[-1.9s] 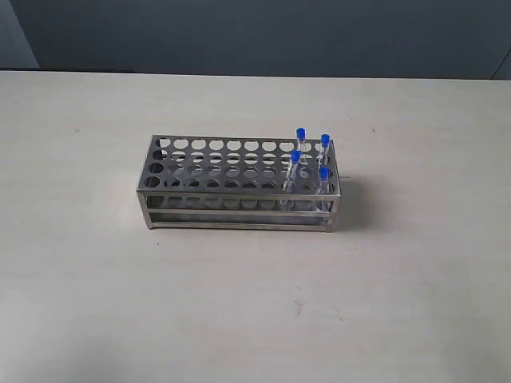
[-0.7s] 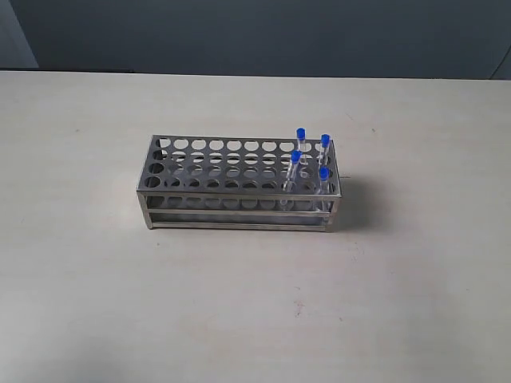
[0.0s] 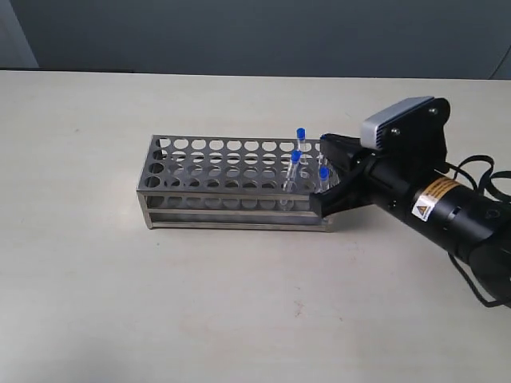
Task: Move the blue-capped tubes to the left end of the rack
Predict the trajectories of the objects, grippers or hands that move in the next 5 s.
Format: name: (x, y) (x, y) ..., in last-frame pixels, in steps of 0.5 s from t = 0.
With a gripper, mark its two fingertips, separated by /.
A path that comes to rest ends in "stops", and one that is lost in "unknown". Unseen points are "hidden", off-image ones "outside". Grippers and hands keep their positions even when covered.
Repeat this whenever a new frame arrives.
blue-capped clear tube: (324, 195) (324, 195) (326, 194) (331, 169) (299, 111) (186, 91) (159, 109) (155, 119) (155, 118) hidden hidden
robot's right gripper: (325, 141)/(326, 140) (303, 163)/(336, 146) (308, 170)/(325, 162) (318, 154)/(326, 150) (295, 66)/(304, 61) (160, 69)/(168, 63) (129, 86)/(136, 80) (128, 95)/(135, 89) (135, 99)/(143, 94) (151, 119)/(158, 113) (144, 120)/(151, 115)

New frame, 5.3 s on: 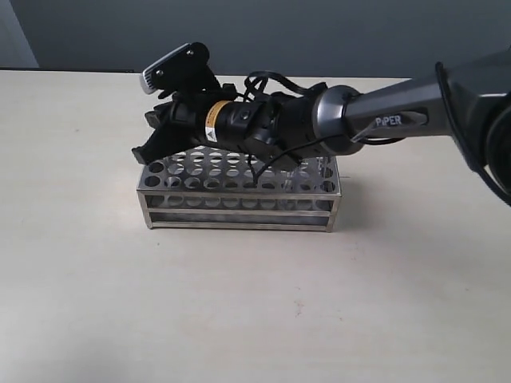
blue-capped clear tube: hidden (168, 140) (167, 143) (165, 141) (159, 129) (148, 141) hidden hidden hidden hidden hidden
robot's right gripper: (153, 119)/(160, 114) (149, 115)/(156, 109) (152, 118)/(159, 112) (146, 123)/(153, 117) (141, 110)/(148, 104) (114, 117)/(121, 109) (122, 138)/(129, 130) (126, 157)/(132, 149) (124, 170)/(130, 162) (122, 171)/(130, 162) (136, 168)/(144, 159)

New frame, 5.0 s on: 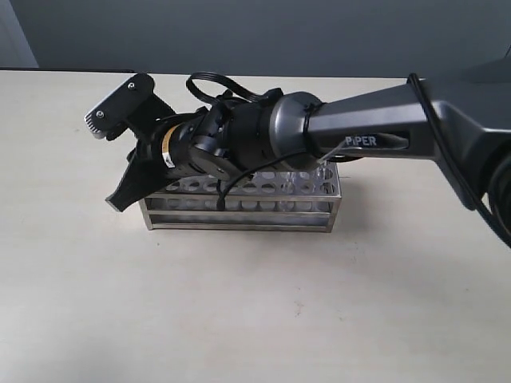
blue-capped clear tube: (322, 162) (322, 162) (322, 162) (322, 162) (322, 162) (322, 162) (322, 162) (321, 162) (323, 162) (325, 162) (328, 139)
robot's right gripper: (136, 168)/(144, 159) (123, 151)/(149, 124) (269, 59)/(305, 34) (339, 113)/(373, 96) (323, 121)/(354, 106) (312, 124)/(341, 110) (307, 129)/(336, 115) (310, 127)/(338, 112) (306, 151)/(333, 136) (315, 139)/(323, 135) (328, 105)/(337, 101)

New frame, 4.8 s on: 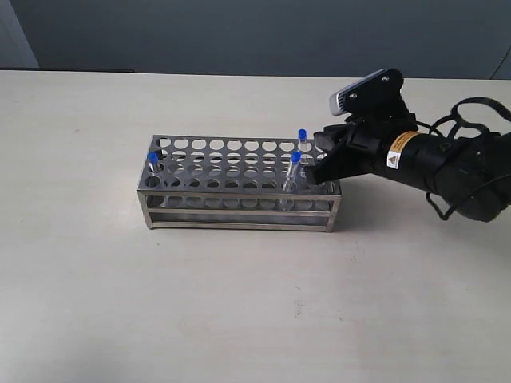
blue-capped clear tube: (326, 162) (331, 104) (253, 99) (166, 132) (145, 163) (142, 152) hidden (155, 194) stops
robot's right gripper: (320, 135)/(329, 131) (345, 64)/(355, 60) (222, 47)/(232, 40) (121, 105)/(131, 97) (120, 137)/(130, 129) (110, 125)/(120, 117) (123, 145)/(132, 137) (122, 151)/(148, 129) (273, 38)/(302, 25) (281, 82)/(308, 72) (270, 106)/(294, 96)

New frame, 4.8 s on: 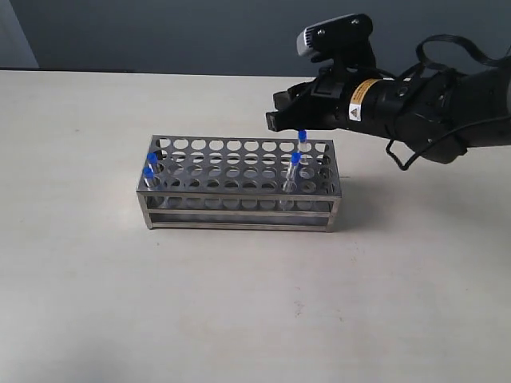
blue-capped clear tube: (302, 156) (302, 156) (302, 156) (284, 131) (267, 106) (220, 77) (166, 95) (163, 110) (161, 128) (161, 141) (163, 146)
robot's right gripper: (276, 100)/(301, 91) (270, 114)/(294, 104) (280, 124)/(284, 122) (283, 105)/(287, 103) (283, 64)/(287, 62) (196, 39)/(202, 36) (138, 59)/(143, 56) (135, 86)/(139, 83) (133, 97)/(137, 95) (143, 118)/(146, 115) (142, 122)/(153, 115)

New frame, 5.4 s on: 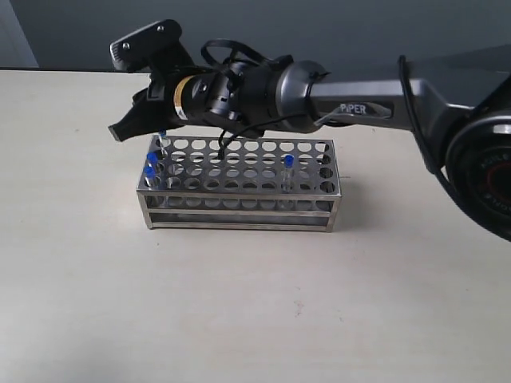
blue-capped clear tube: (287, 183) (287, 183) (287, 183) (287, 183) (287, 183) (287, 183) (287, 183) (286, 182) (285, 182) (272, 146) (260, 111)
robot's right gripper: (137, 107)/(154, 96) (170, 36)/(190, 25) (252, 82)/(272, 73) (255, 137)/(290, 120) (255, 155)/(278, 144) (247, 157)/(269, 146) (265, 132)/(290, 118) (266, 169)/(289, 155) (266, 180)/(288, 167) (276, 164)/(285, 159) (215, 66)/(225, 59)

